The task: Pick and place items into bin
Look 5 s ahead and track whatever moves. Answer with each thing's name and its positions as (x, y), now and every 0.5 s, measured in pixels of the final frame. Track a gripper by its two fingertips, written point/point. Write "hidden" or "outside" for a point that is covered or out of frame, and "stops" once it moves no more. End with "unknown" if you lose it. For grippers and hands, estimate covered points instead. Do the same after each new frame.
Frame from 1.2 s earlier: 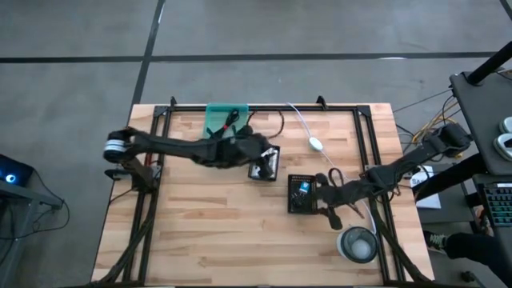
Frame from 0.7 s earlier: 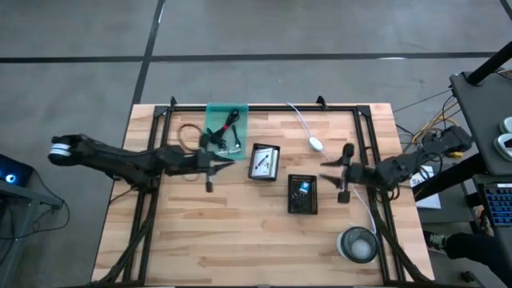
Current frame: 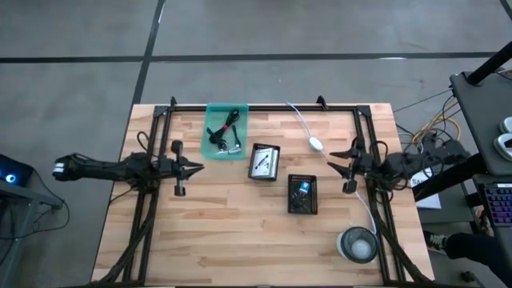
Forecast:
robot's right gripper: (327, 161)/(329, 154) (328, 168)/(328, 168) (326, 157)/(326, 157) (324, 154)/(324, 154) (322, 157)/(322, 157) stops

